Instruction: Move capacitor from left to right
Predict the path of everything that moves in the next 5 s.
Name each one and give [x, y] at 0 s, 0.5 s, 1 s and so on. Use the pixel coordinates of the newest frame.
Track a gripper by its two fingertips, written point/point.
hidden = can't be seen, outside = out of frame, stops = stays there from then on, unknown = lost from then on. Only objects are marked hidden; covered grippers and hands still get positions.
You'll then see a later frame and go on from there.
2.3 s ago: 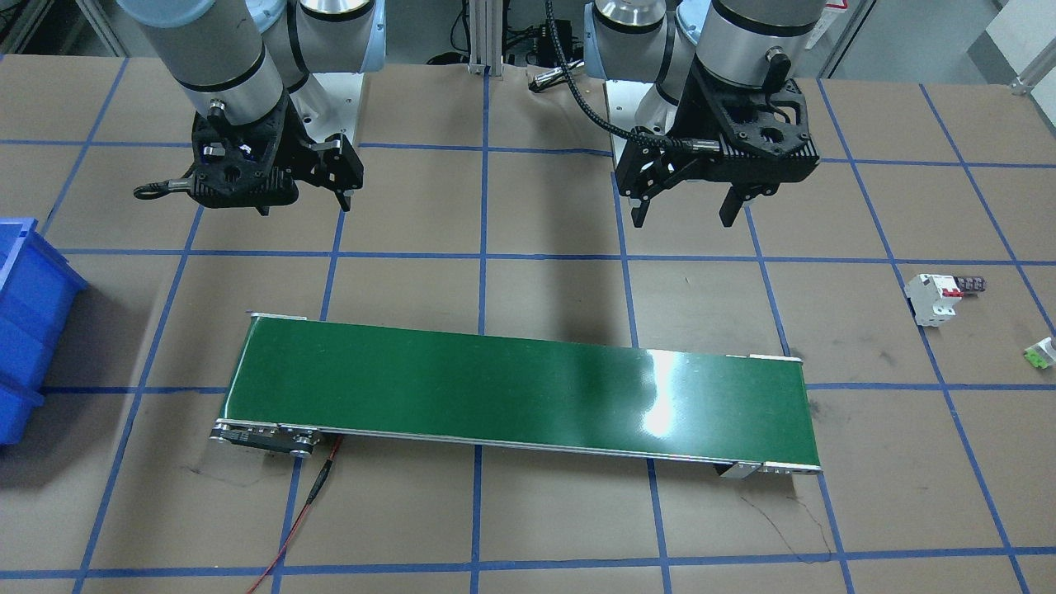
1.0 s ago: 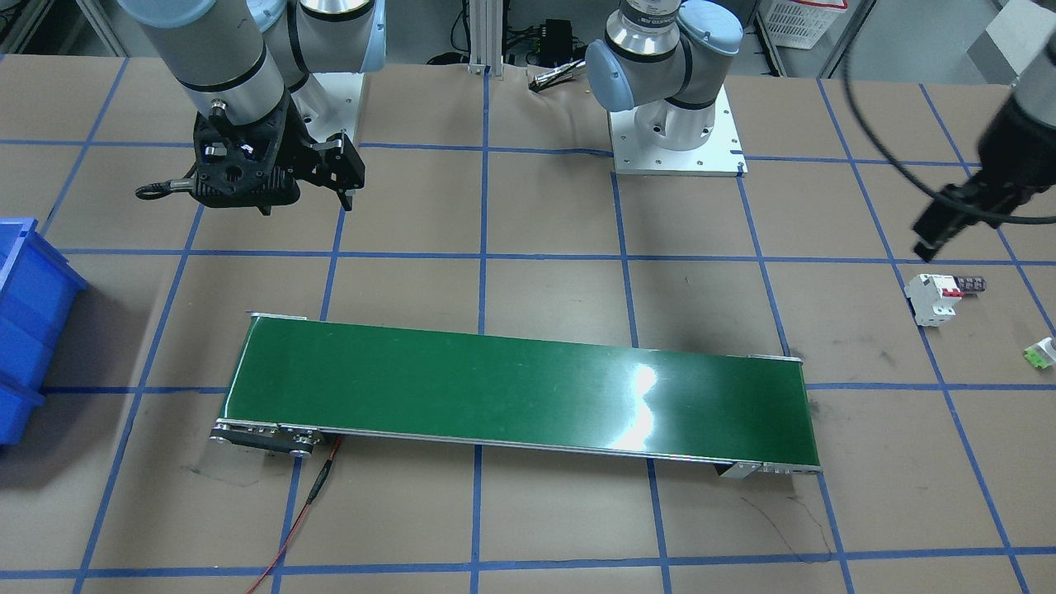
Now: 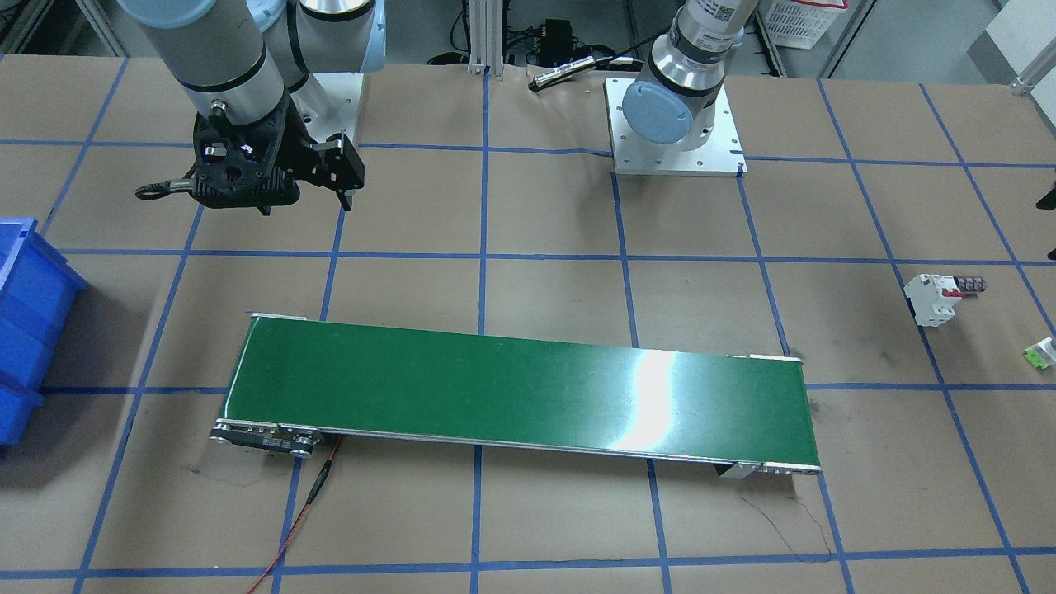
dark cylindrical capacitor: [970, 284] [970, 284] [970, 284] [970, 284] [970, 284] [970, 284] [970, 284] [967, 279] [962, 271] [946, 277] [898, 310]
robot's left gripper: [1042, 210]/[1053, 257] [1010, 244]/[1025, 288] [1005, 260]/[1022, 302] [976, 264]/[994, 306] [963, 260]/[977, 301] [956, 276]/[966, 303] [956, 280]/[962, 296] [954, 264]/[959, 280] [971, 252]/[973, 267] [949, 265]/[943, 278] [904, 301]/[887, 307]

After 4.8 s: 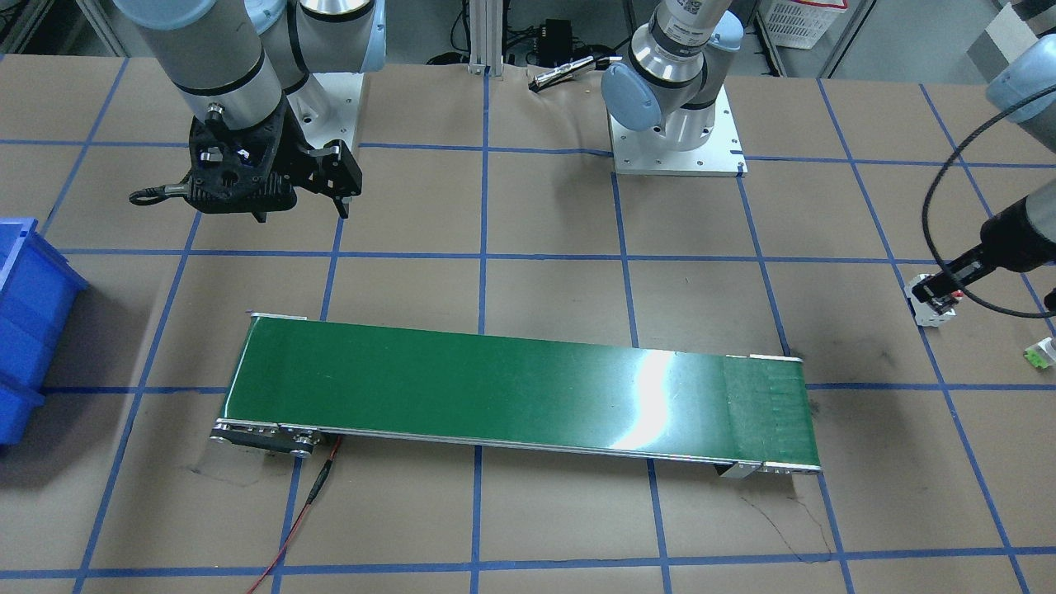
dark cylindrical capacitor: [927, 294] [859, 332] [817, 353] [784, 374] [773, 393] [761, 411] [749, 425] [734, 437] [709, 435] [685, 433] [660, 431]
robot's left gripper: [933, 284]/[920, 294] [859, 319]/[838, 319] [808, 336]/[786, 332] [796, 365]/[774, 362] [785, 392]/[764, 390] [771, 401]/[749, 398] [775, 424]/[752, 420] [779, 422]/[728, 413] [782, 401]/[721, 391] [779, 335]/[711, 325] [766, 303]/[694, 294]
robot's right gripper: [344, 216]/[269, 219] [344, 236]/[270, 239] [335, 290]/[261, 291] [313, 324]/[241, 324] [310, 336]/[239, 336] [319, 354]/[251, 356] [328, 359]/[268, 364] [331, 360]/[273, 365] [331, 361]/[273, 366] [329, 372]/[270, 377] [329, 376]/[271, 381]

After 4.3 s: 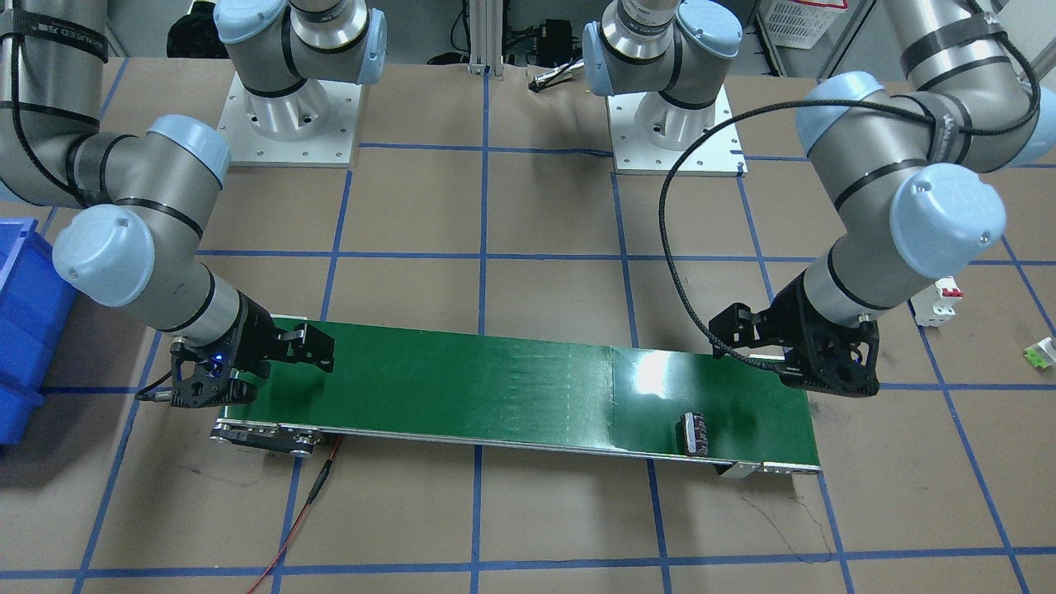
dark cylindrical capacitor: [695, 434] [670, 432] [646, 430] [621, 428] [595, 426] [565, 423] [534, 420] [502, 418] [469, 415] [435, 413] [403, 410]
robot's left gripper: [782, 364]/[716, 354] [768, 307]/[696, 297] [768, 294]/[694, 285] [780, 248]/[705, 247] [771, 234]/[695, 235] stops
robot's right gripper: [329, 366]/[271, 371] [329, 376]/[271, 381] [330, 377]/[272, 381] [330, 377]/[272, 381] [329, 378]/[271, 382] [326, 385]/[268, 385] [327, 387]/[268, 387] [328, 387]/[271, 387] [329, 388]/[272, 387] [349, 391]/[293, 388] [365, 392]/[307, 388]

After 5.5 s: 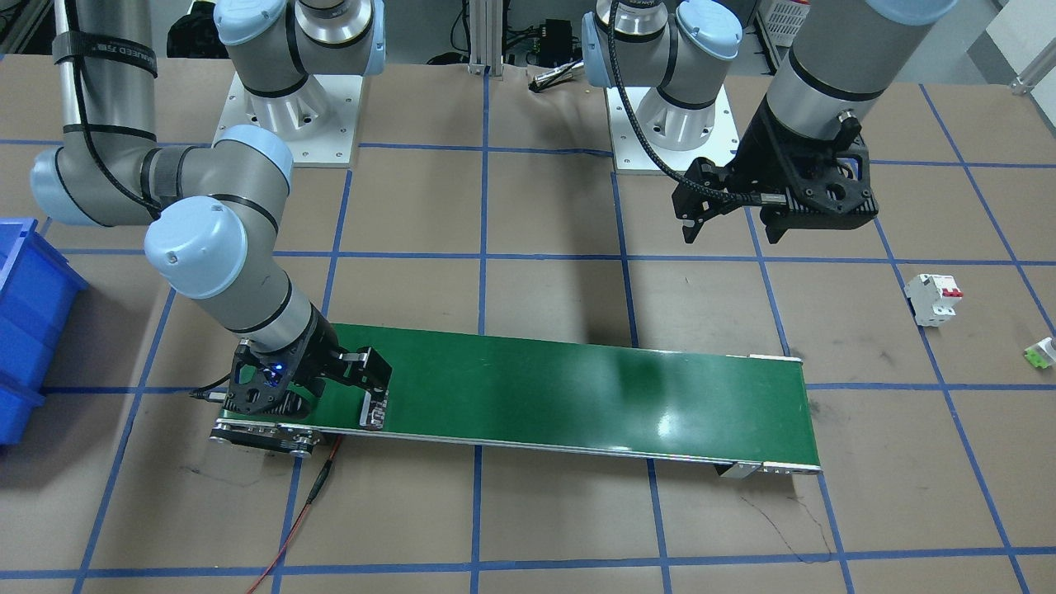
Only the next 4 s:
dark cylindrical capacitor: [375, 408] [341, 403] [307, 399] [188, 371] hidden hidden hidden hidden hidden
robot's right gripper: [380, 395]/[323, 390] [369, 397]/[318, 393] [328, 394]/[305, 392] [237, 372]/[209, 371] [32, 312]/outside outside outside outside [114, 239]/[29, 250]

